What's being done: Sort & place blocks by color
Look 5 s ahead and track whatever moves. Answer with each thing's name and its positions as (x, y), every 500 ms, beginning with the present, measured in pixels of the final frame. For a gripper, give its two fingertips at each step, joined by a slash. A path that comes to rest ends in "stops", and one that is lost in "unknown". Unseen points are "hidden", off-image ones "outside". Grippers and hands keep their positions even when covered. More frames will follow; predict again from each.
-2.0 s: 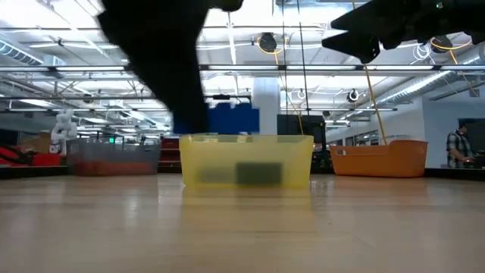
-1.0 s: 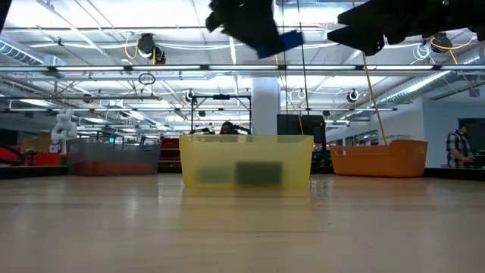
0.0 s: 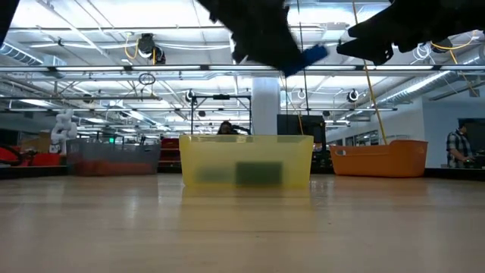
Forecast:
blue building block: (305, 60) (275, 67) (254, 80) (251, 108) (269, 156) (276, 175) stops
blue building block: (216, 175) (216, 175) (216, 175) (214, 175) (205, 176) stops
robot's left gripper: (300, 65)/(307, 59) (261, 74)/(267, 70) (247, 96)/(252, 91) (240, 108)/(244, 105) (238, 109)/(248, 102) (258, 84)/(267, 74) (268, 64)/(276, 53) (264, 63)/(270, 53) (241, 42)/(244, 31) (202, 46)/(202, 32) (177, 59)/(175, 44)
robot's right gripper: (350, 31)/(340, 47) (343, 26)/(335, 38) (333, 12)/(334, 24) (327, 18)/(329, 32) (321, 27)/(325, 39) (319, 31)/(323, 42) (316, 30)/(319, 41) (324, 31)/(317, 45) (336, 40)/(330, 54) (352, 48)/(345, 65) (360, 58)/(352, 75)

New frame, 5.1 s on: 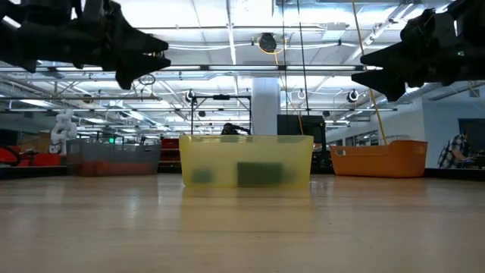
robot's left gripper: (173, 61)/(170, 47) (154, 82)/(152, 68) (145, 91)/(142, 79) (138, 88)/(134, 76) (134, 90)/(130, 79) (133, 88)/(129, 78) (125, 85)/(121, 74) (124, 83)/(117, 72) (124, 87)/(118, 76) (127, 86)/(122, 77) (128, 81)/(123, 73)
robot's right gripper: (361, 61)/(353, 77) (361, 66)/(354, 81) (368, 66)/(359, 81) (374, 60)/(364, 76) (375, 63)/(366, 80) (376, 54)/(365, 72) (377, 64)/(367, 80) (379, 74)/(368, 88) (377, 81)/(368, 92) (376, 83)/(369, 92) (377, 87)/(369, 94)

